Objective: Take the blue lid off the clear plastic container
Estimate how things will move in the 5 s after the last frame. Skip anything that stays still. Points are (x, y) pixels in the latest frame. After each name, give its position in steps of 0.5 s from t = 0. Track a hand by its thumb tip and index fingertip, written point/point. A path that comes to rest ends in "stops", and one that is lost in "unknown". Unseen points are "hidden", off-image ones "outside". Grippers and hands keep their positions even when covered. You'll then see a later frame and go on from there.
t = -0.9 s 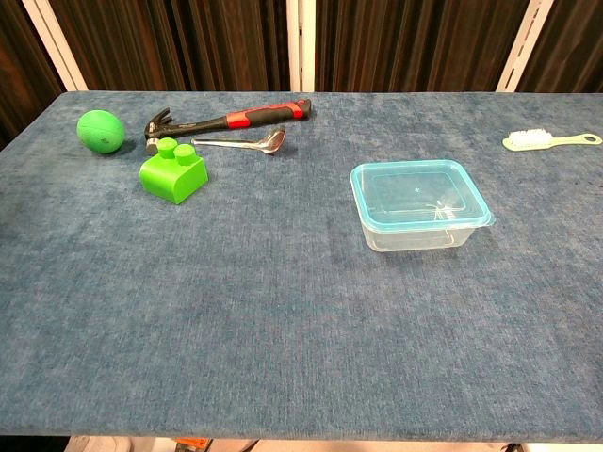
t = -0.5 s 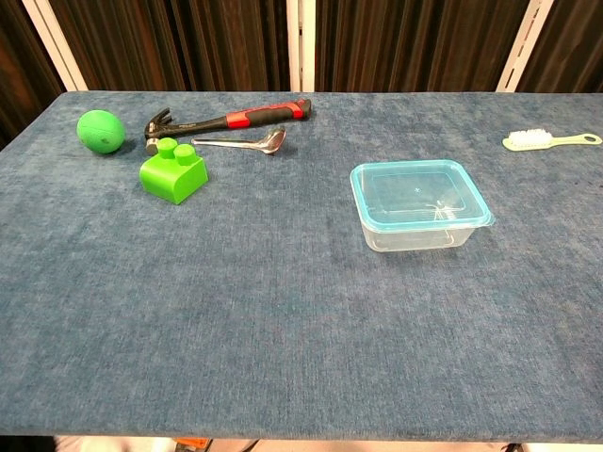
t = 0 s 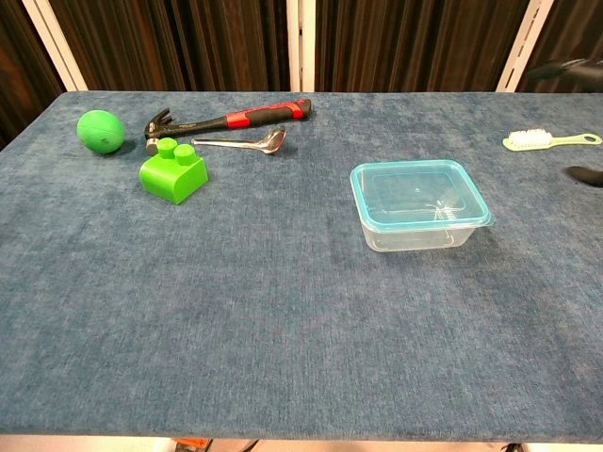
clear plastic container: (419, 207) (419, 207) (360, 211) (324, 213) (325, 214) (325, 214) (326, 213) (328, 210) (327, 210) stops
translucent blue lid: (419, 195) (419, 195) (360, 199) (325, 202) (326, 203) (326, 203) (327, 202) (329, 199) (328, 199) (326, 198) (324, 195)
left robot hand: outside outside outside outside (159, 213)/(243, 110) (267, 235)/(345, 149) (298, 244)/(357, 164) (305, 241)/(353, 167) stops
right robot hand: (566, 170)/(528, 74) (504, 182)/(464, 101) (432, 200)/(385, 114) (450, 175)/(427, 75) (542, 121)/(561, 5) outside (572, 164)/(554, 36) (458, 212)/(419, 95) (408, 242)/(366, 118) (383, 240)/(344, 113) (378, 234)/(338, 115)

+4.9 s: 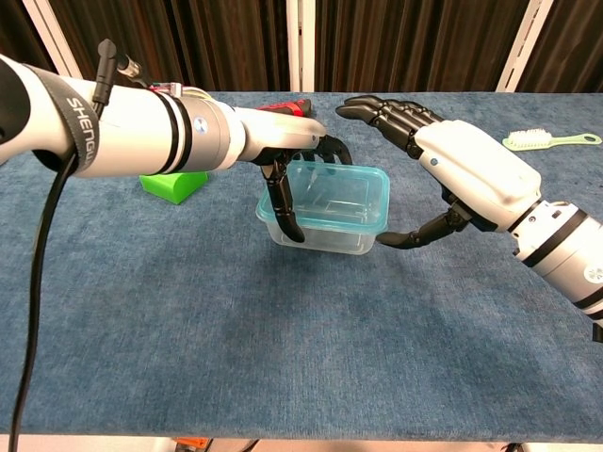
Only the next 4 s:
clear plastic container: (323, 208) (325, 207) (326, 206) (328, 209) (352, 210) (374, 220) (382, 227) stops
translucent blue lid: (324, 197) (326, 188) (326, 179) (327, 181) (336, 167) (364, 119) (422, 116) (464, 178) (467, 204)
left robot hand: (301, 240)/(350, 166) (305, 240)/(352, 160) (306, 238)/(355, 153) (305, 234)/(352, 147) (263, 223)/(313, 131) (213, 201)/(263, 101) (125, 175)/(160, 66) outside outside
right robot hand: (378, 238)/(337, 111) (378, 215)/(342, 128) (379, 195)/(355, 160) (378, 186)/(367, 176) (386, 144)/(375, 140) (416, 89)/(405, 81) (466, 92)/(455, 52) (552, 134)/(536, 27) outside

